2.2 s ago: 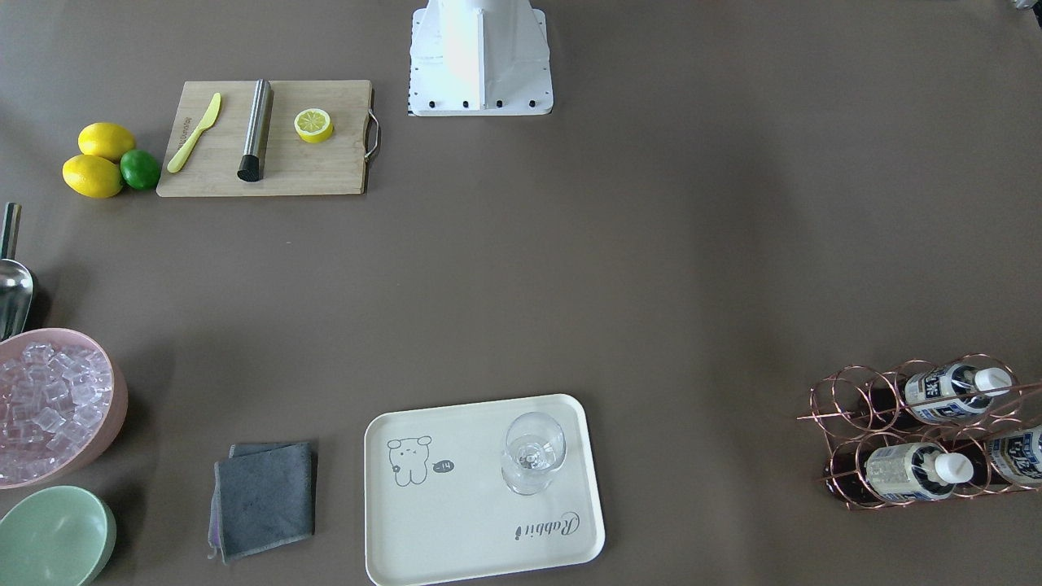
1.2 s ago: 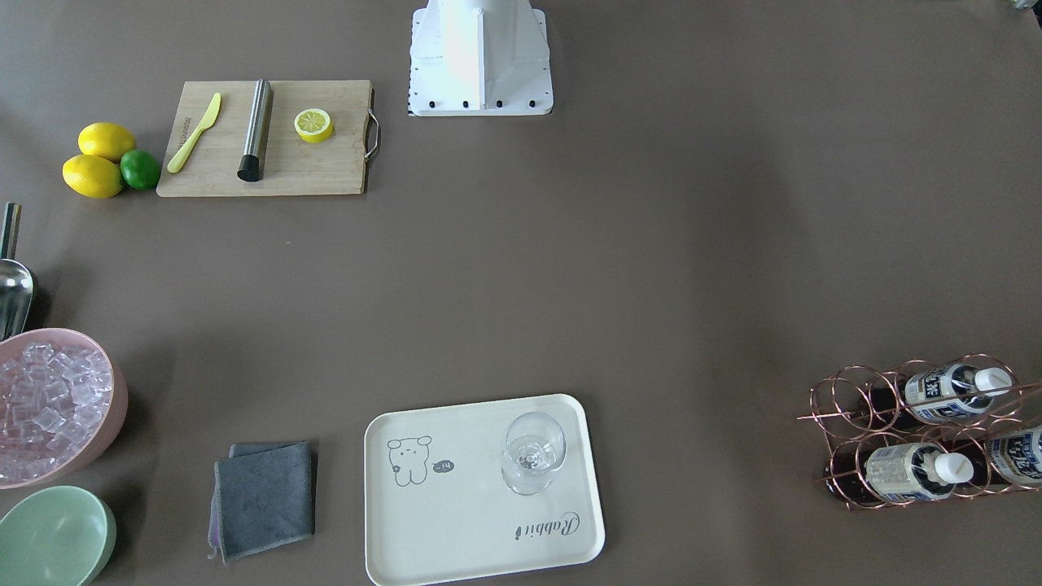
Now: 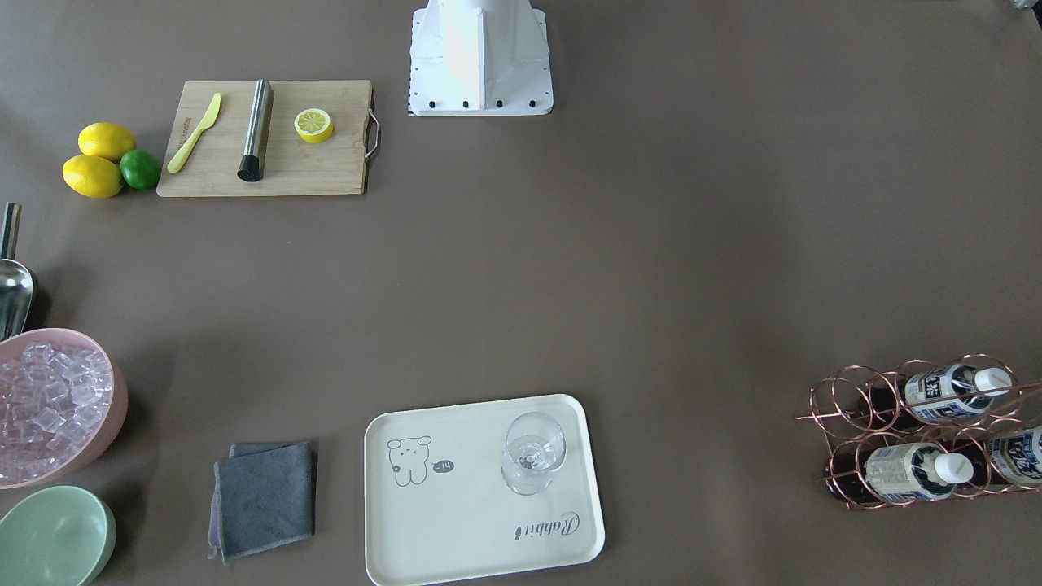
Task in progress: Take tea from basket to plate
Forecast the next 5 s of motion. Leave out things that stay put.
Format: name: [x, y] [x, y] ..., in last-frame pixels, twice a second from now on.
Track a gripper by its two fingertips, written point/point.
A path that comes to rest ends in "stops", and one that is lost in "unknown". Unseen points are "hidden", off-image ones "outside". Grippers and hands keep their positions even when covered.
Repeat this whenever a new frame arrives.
copper wire bottle basket: [943, 431] [943, 431] [943, 431] [943, 431] [943, 431] [943, 431] [945, 430] [947, 430] [972, 402] [985, 364] [854, 296]
white-capped tea bottle: [897, 472] [897, 472] [897, 472] [897, 472] [897, 472] [898, 472] [901, 471] [905, 471] [947, 458] [967, 425] [827, 347]
white-capped tea bottle: [935, 396] [935, 396] [935, 396] [935, 396] [935, 396] [935, 395] [937, 395] [939, 394] [968, 369] [985, 331] [852, 256]
white-capped tea bottle: [1013, 457] [1013, 457] [1013, 457] [1013, 457] [1013, 457] [1013, 457] [1015, 457] [1017, 456] [1034, 424] hidden hidden
robot's left gripper: outside outside outside outside outside outside outside outside outside outside [976, 124]/[955, 109]

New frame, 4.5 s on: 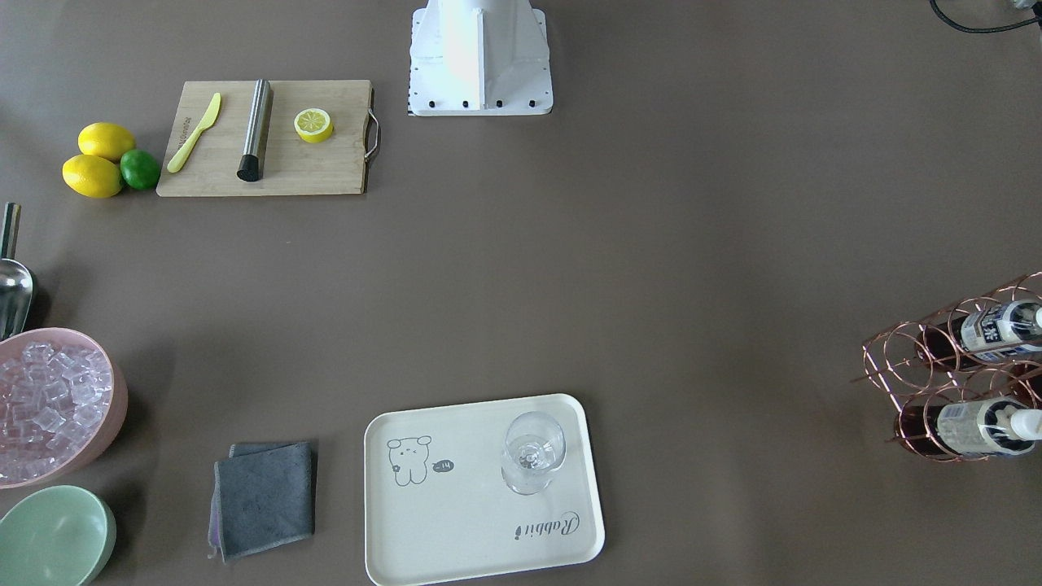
copper wire bottle basket: [990, 366] [858, 298] [737, 237] [671, 210] [605, 184] [554, 166] [523, 161] [518, 171] [514, 181] stops
white-capped tea bottle: [972, 428] [832, 350] [704, 279] [632, 253] [560, 226] [505, 209] [473, 203] [469, 208] stops
white-capped tea bottle: [990, 334] [857, 259] [734, 192] [666, 170] [599, 147] [548, 135] [519, 133] [514, 140] [510, 147] stops
white-capped tea bottle: hidden hidden [821, 238] [749, 211] [678, 184] [621, 171] [587, 172] [580, 178] [574, 185] stops
robot's left gripper: outside [983, 125]/[962, 110] [818, 121]/[803, 107] [683, 102]/[672, 89] [592, 74]/[584, 61] [544, 68]/[538, 56] [533, 75]/[528, 63] [536, 88]/[531, 76] [533, 98]/[528, 86] stops

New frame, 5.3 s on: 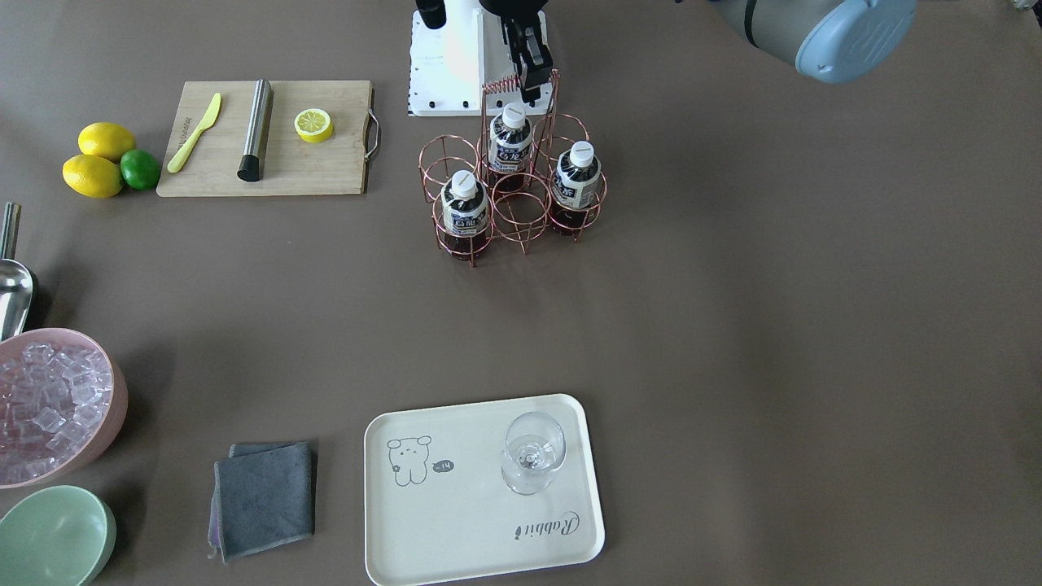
white-capped tea bottle: [464, 213] [464, 213] [464, 213] [464, 213] [465, 213] [465, 213] [466, 213] [466, 211] [457, 197] [447, 186] [429, 251]
robot's right gripper: outside [157, 227]/[91, 226] [249, 216]/[193, 207] [362, 222]/[311, 202] [469, 221]/[417, 195] [497, 198]/[453, 179] [488, 191]/[465, 181] [482, 189]/[461, 180] [461, 159]/[439, 150] [438, 148]/[415, 137] [444, 228]/[419, 213]

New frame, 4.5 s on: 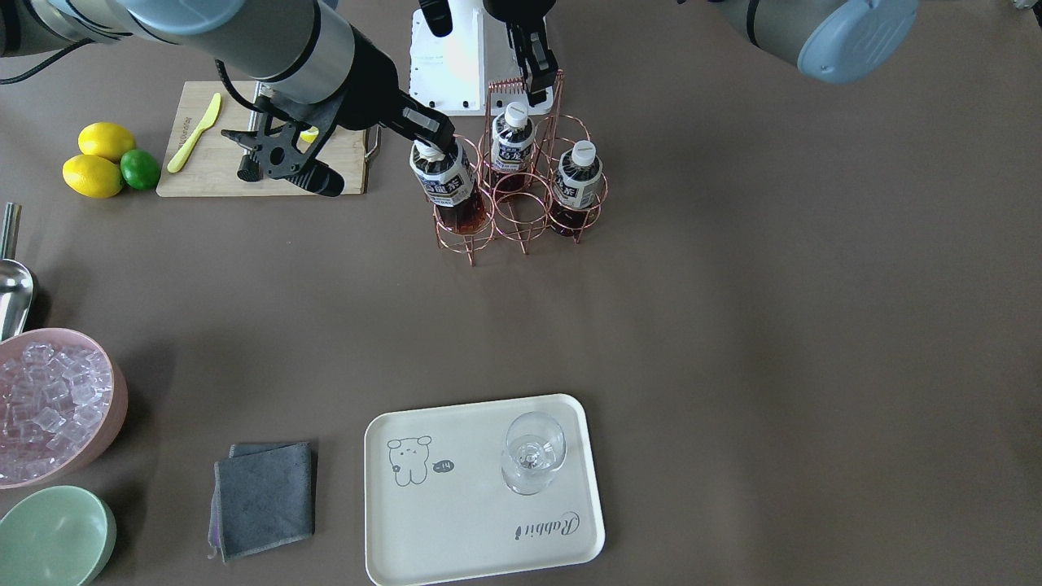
copper wire bottle basket: [515, 182] [515, 183] [516, 183] [521, 185] [566, 191] [663, 203] [773, 216] [874, 234] [917, 275] [943, 335] [965, 400]
white-capped tea bottle: [448, 184] [429, 248] [411, 313] [393, 376] [379, 428] [390, 446] [408, 454] [423, 460] stops
white-capped tea bottle: [511, 148] [512, 149] [514, 150] [519, 152] [566, 158] [662, 169] [771, 180] [872, 196] [921, 233] [950, 295] [974, 363]
white-capped tea bottle: [576, 186] [577, 187] [577, 189] [583, 192] [635, 205] [739, 219] [858, 234] [964, 252] [1003, 295] [1019, 360] [1031, 430]
robot's left gripper: [540, 106]/[535, 94] [541, 105]/[536, 93] [543, 104]/[537, 92] [560, 102]/[554, 89] [611, 93]/[605, 79] [708, 80]/[701, 65] [881, 83]/[869, 67] [1034, 100]/[1017, 84] outside outside outside
robot's right gripper: [439, 147]/[416, 137] [444, 224]/[419, 209] [405, 313]/[380, 298] [371, 365]/[346, 350] [364, 405]/[339, 392] [401, 422]/[375, 412] [416, 423]/[389, 415] [420, 425]/[392, 417] [439, 426]/[382, 410] [436, 367]/[364, 353] [311, 265]/[251, 257]

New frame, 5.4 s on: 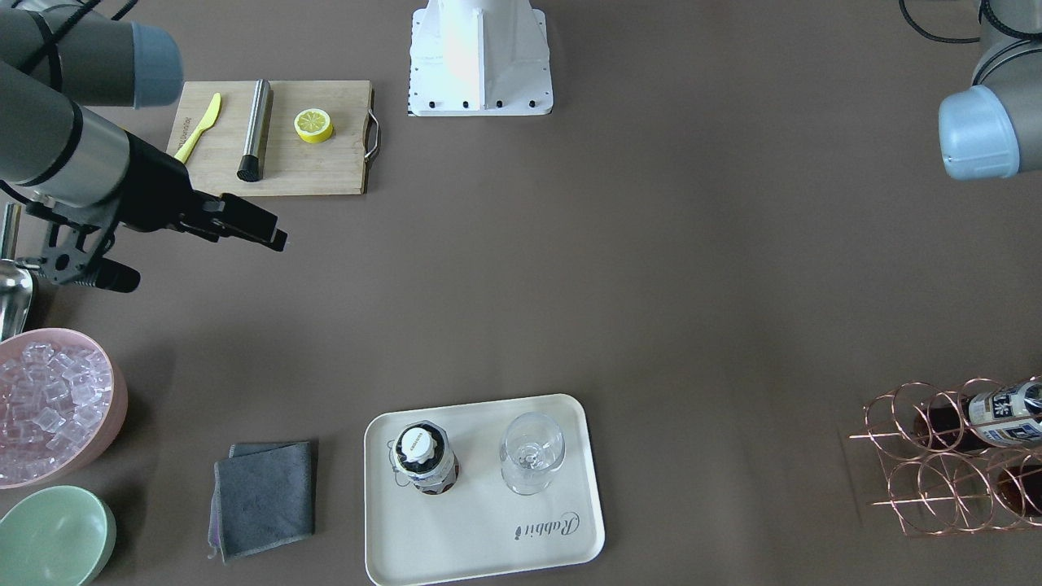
robot's right gripper: [209, 206]/[155, 202] [112, 196]/[56, 202] outside outside outside outside outside outside outside outside outside

